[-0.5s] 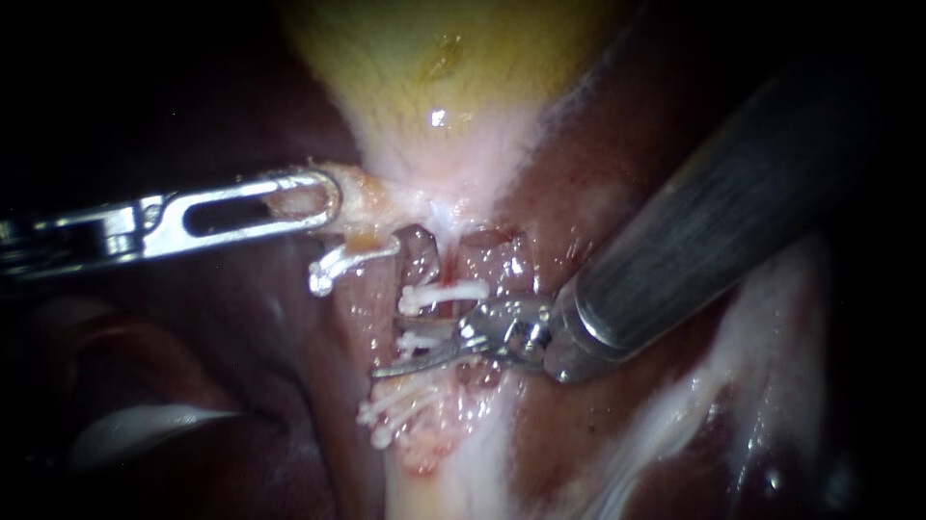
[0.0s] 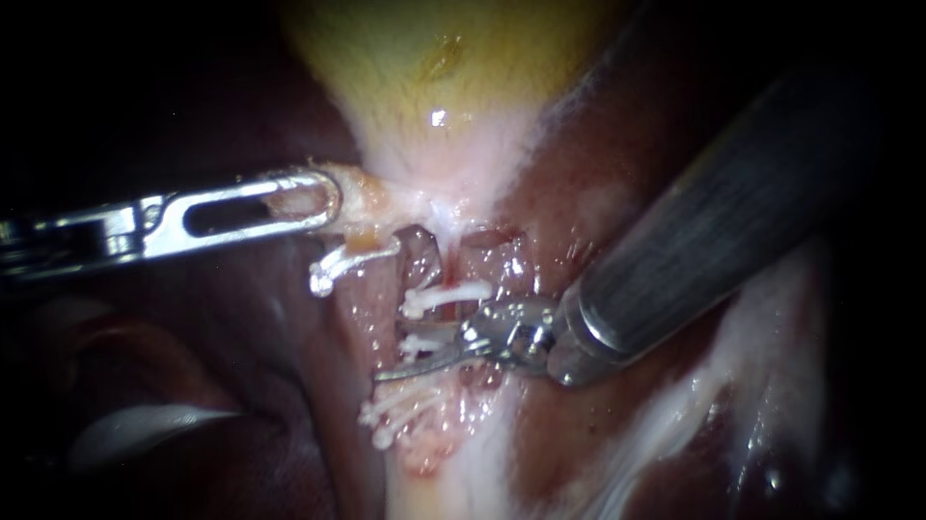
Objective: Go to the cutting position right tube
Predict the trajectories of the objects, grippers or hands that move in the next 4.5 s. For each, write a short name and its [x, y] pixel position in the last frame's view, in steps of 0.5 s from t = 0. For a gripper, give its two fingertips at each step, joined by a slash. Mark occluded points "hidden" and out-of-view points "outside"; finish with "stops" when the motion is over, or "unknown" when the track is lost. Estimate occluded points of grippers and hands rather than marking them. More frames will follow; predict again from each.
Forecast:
thin red tube with white clips: [451, 302] [455, 301] [458, 301] [459, 300] [457, 300] [456, 300] [450, 299] [431, 297] [421, 294] [417, 292]
right gripper: [398, 326]/[375, 378] [426, 318]/[412, 373] [454, 310]/[449, 367] [464, 305]/[463, 360] [450, 305]/[440, 352] [433, 309]/[426, 355] [412, 310]/[414, 360] [382, 301]/[386, 355] [357, 293]/[364, 348] [348, 291]/[357, 344]

